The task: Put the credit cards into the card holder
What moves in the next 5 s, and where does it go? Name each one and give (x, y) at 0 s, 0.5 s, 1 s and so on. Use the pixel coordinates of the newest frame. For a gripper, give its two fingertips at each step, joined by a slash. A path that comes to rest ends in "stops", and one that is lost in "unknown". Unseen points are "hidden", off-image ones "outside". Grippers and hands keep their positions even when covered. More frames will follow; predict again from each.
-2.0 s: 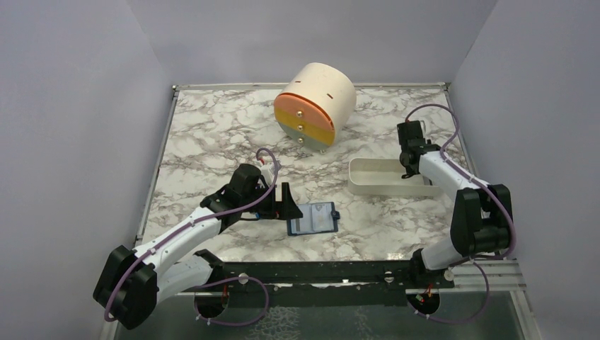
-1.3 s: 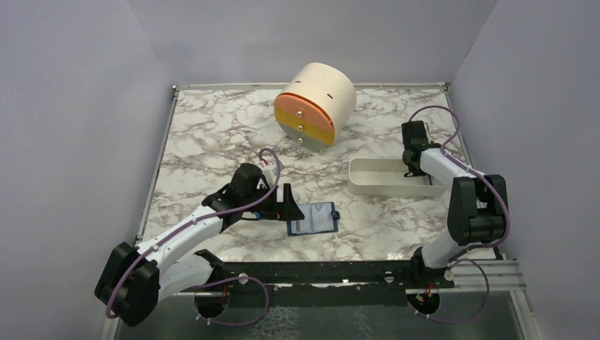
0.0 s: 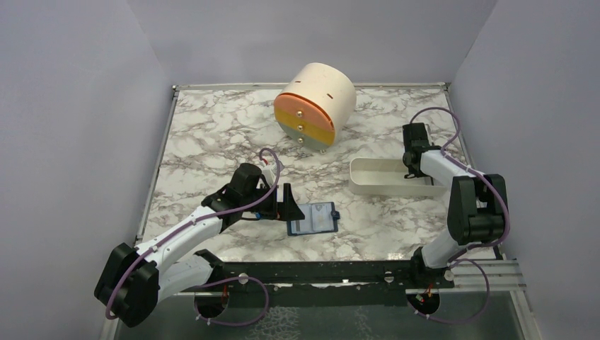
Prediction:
grey credit card with black stripe: hidden hidden (415, 173) (414, 165) (372, 165) (343, 187) (323, 197) (317, 200) (316, 208) (312, 212) (304, 214)
robot's left gripper: (288, 214)/(304, 216) (289, 214)/(304, 216) (289, 214)/(304, 216) (286, 211)/(302, 213) (291, 204)/(305, 203) (301, 198)/(309, 196) (305, 191)/(309, 190) (306, 191)/(306, 191) (306, 199)/(306, 199) (305, 203)/(305, 203) (299, 204)/(299, 204)
robot's right gripper: (431, 174)/(438, 173) (434, 173)/(437, 172) (422, 170)/(423, 169) (415, 149)/(416, 149) (378, 158)/(378, 158) (346, 183)/(347, 183) (326, 188)/(326, 188) (322, 192)/(322, 192) (323, 195)/(326, 196) (327, 193)/(334, 194) (324, 201)/(333, 200)

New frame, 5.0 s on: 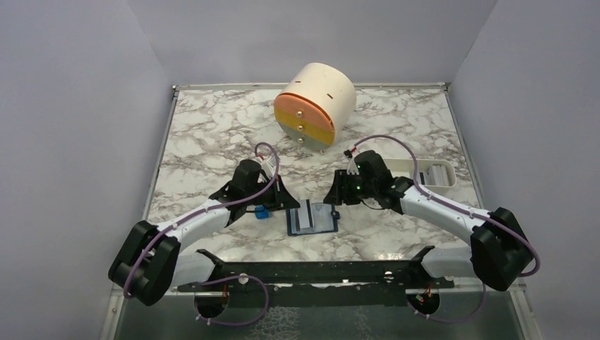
grey credit card with black stripe: (304, 214) (305, 213) (304, 218) (304, 220) (306, 217) (308, 218) (314, 219) (316, 219) (318, 221) (322, 222) (323, 223)
robot's left gripper: (299, 204)/(299, 204) (301, 203)/(301, 203) (300, 210)/(300, 210) (298, 212)/(298, 212) (301, 207)/(301, 207) (303, 208)/(303, 208) (309, 209)/(309, 209) (311, 209)/(311, 209) (312, 213)/(312, 213) (316, 214)/(316, 214) (311, 211)/(321, 207)
robot's right gripper: (324, 201)/(333, 200) (322, 202)/(331, 200) (327, 210)/(336, 208) (331, 210)/(335, 208) (333, 212)/(335, 211) (331, 211)/(334, 210) (330, 210)/(333, 209) (332, 212)/(336, 211) (335, 216)/(338, 215) (336, 218)/(339, 218) (339, 216)/(345, 215)

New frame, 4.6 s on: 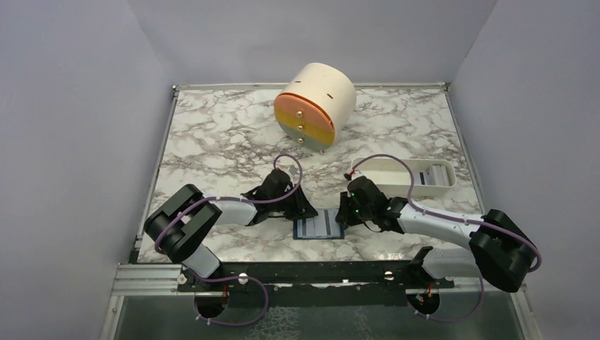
robot's left gripper: (314, 214)/(317, 213) (311, 213)/(321, 209) (315, 221)/(325, 218) (322, 220)/(332, 218) (323, 213)/(336, 211) (305, 204)/(319, 201) (289, 205)/(300, 200) (290, 209)/(300, 203) (295, 209)/(305, 204) (299, 214)/(308, 209) (302, 210)/(311, 206)
robot's right gripper: (336, 218)/(340, 218) (339, 217)/(345, 216) (337, 221)/(343, 220) (337, 219)/(341, 218) (338, 211)/(345, 210) (334, 206)/(342, 204) (318, 212)/(325, 211) (312, 216)/(319, 215) stops

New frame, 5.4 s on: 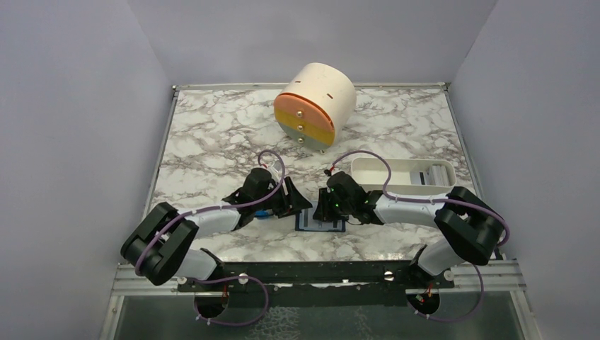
dark blue card holder: (321, 216) (321, 216) (319, 216) (315, 212) (309, 211) stops
grey credit card with black stripe: (329, 215) (329, 215) (327, 215) (323, 211) (318, 210) hidden hidden hidden hidden hidden hidden
robot's left gripper: (302, 209)/(312, 205) (302, 213)/(311, 208) (307, 212)/(311, 210) (306, 208)/(306, 208) (301, 206)/(302, 206) (313, 209)/(320, 208) (309, 209)/(325, 207) (298, 199)/(320, 204) (293, 201)/(314, 211) stops
robot's right gripper: (314, 216)/(319, 216) (314, 216)/(319, 216) (313, 216)/(318, 216) (317, 215)/(324, 213) (323, 210)/(331, 208) (331, 204)/(340, 201) (346, 175)/(360, 172) (390, 152)/(405, 151) (418, 154)/(434, 154) (419, 163)/(433, 162) (426, 171)/(438, 170)

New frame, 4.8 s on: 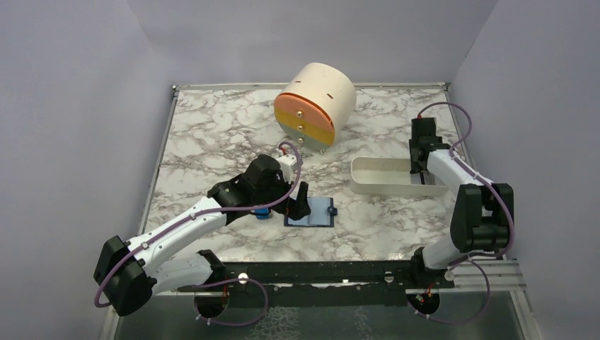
silver credit card: (418, 178) (418, 178) (418, 177) (419, 176) (419, 175) (419, 174) (384, 176) (349, 178) (336, 190) (324, 203) (314, 212)
robot's left gripper: (289, 199)/(310, 211) (288, 200)/(309, 211) (287, 200)/(309, 211) (287, 200)/(309, 211) (285, 199)/(307, 210) (283, 197)/(303, 206) (290, 206)/(296, 208) (295, 209)/(295, 209) (293, 213)/(293, 213) (292, 217)/(292, 217) (291, 219)/(291, 219)
robot's right gripper: (424, 167)/(437, 166) (431, 172)/(441, 171) (434, 172)/(440, 171) (436, 172)/(439, 171) (431, 168)/(432, 168) (427, 162)/(428, 162) (404, 150)/(405, 150) (352, 169)/(353, 169) (329, 190)/(329, 191) (315, 201)/(316, 201) (316, 203)/(316, 203)

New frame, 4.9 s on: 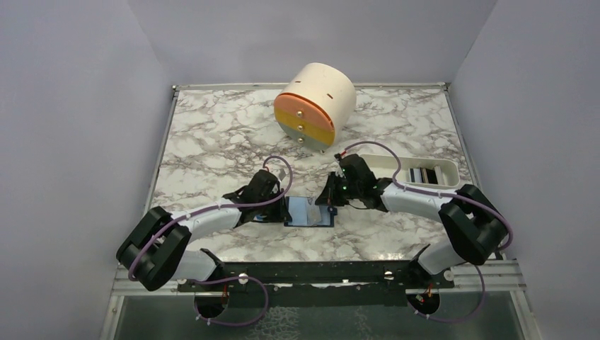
robot's right gripper: (316, 203)/(316, 203) (315, 203)/(316, 204) (315, 202)/(315, 202) (310, 204)/(312, 205) (312, 206)/(315, 206) (311, 207)/(313, 207) (308, 210)/(310, 210) (309, 213)/(310, 213) (313, 209)/(314, 209) stops

